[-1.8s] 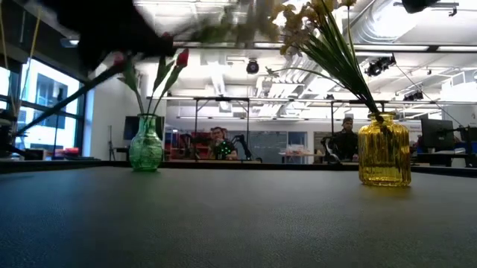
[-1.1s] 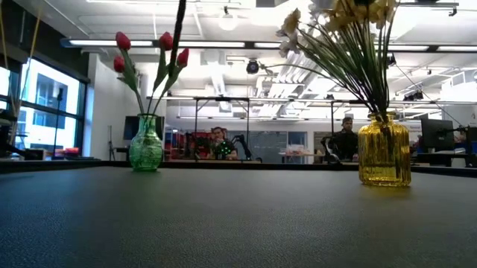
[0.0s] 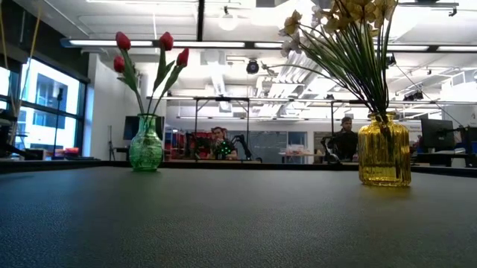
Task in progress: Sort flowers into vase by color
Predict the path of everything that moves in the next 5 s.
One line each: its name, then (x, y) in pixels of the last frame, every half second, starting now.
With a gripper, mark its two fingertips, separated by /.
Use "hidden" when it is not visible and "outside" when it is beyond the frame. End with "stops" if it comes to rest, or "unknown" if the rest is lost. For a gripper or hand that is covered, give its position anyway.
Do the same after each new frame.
white flower bunch with long stem: (201, 13) (229, 13) (242, 19) (254, 25) (274, 29) (323, 28) (372, 27) (391, 32) (389, 39) (384, 47) (382, 50)
right gripper: outside outside outside outside outside outside outside outside outside (372, 27)/(376, 33) (390, 18)/(394, 33)

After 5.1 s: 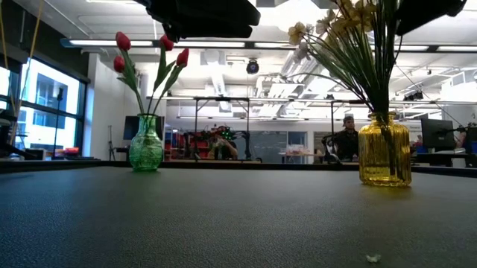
white flower bunch with long stem: (382, 51) (379, 52) (376, 55) (373, 56) (370, 57) (367, 58) (358, 56) (361, 56) stops
yellow and white flower bunch: (353, 57) (353, 57) (355, 57) (356, 57) (356, 57) (356, 57) (356, 57) (367, 56) (374, 56) stops
left gripper: (260, 17)/(251, 32) (260, 17)/(251, 32) (260, 17)/(251, 32) (260, 17)/(251, 32) (261, 17)/(251, 32) (261, 17)/(251, 32) (262, 13)/(253, 29) (262, 13)/(253, 29) (251, 18)/(243, 33) (223, 30)/(219, 43) (195, 42)/(195, 52)
right gripper: (395, 16)/(398, 33) outside (382, 18)/(385, 25) (380, 29)/(384, 36) (377, 47)/(381, 54) (374, 65)/(379, 72) (368, 73)/(372, 80) (398, 59)/(409, 61) (416, 50)/(431, 49) outside outside

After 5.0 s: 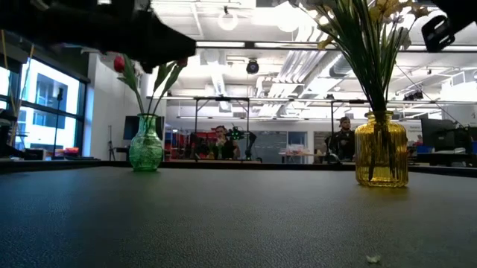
white flower bunch with long stem: (364, 56) (364, 56) (364, 56) (364, 56) (364, 56) (364, 56) (356, 56) (339, 63) (319, 72) (299, 82) (293, 85)
yellow glass vase: (381, 152) (381, 152) (381, 152) (381, 152) (381, 152) (381, 152) (374, 152) (356, 152) (335, 153) (314, 153) (308, 154)
yellow and white flower bunch: (375, 56) (375, 56) (375, 56) (375, 56) (374, 56) (374, 56) (364, 55) (348, 63) (329, 74) (311, 86) (307, 88)
left gripper: (195, 42)/(195, 52) (163, 45)/(162, 57) (160, 44)/(161, 56) (158, 43)/(159, 54) (156, 41)/(158, 53) (154, 39)/(157, 51) (154, 41)/(157, 54) (155, 47)/(157, 59) (156, 53)/(158, 65) (157, 60)/(159, 70) (155, 59)/(157, 70)
right gripper: outside outside outside outside outside (383, 106)/(390, 117) (366, 113)/(372, 120) (346, 119)/(354, 125) (326, 126)/(336, 130) (305, 132)/(317, 135) (324, 112)/(339, 107)

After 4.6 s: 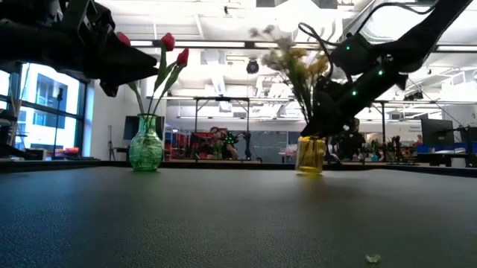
white flower bunch with long stem: (295, 83) (292, 86) (289, 88) stops
left gripper: (157, 61)/(159, 71) (155, 59)/(157, 70) (153, 57)/(155, 68) (152, 53)/(154, 64) (150, 40)/(151, 49) (137, 37)/(137, 42) (121, 39)/(121, 44) (114, 43)/(114, 47) (113, 48)/(113, 52) stops
right gripper: (301, 133)/(314, 136) (329, 107)/(345, 99) (358, 81)/(376, 62) (384, 58)/(410, 34) (393, 54)/(419, 36) (390, 57)/(418, 38) (390, 57)/(417, 38) (386, 59)/(411, 42) (380, 63)/(403, 47) (376, 65)/(397, 52) (376, 64)/(397, 50)

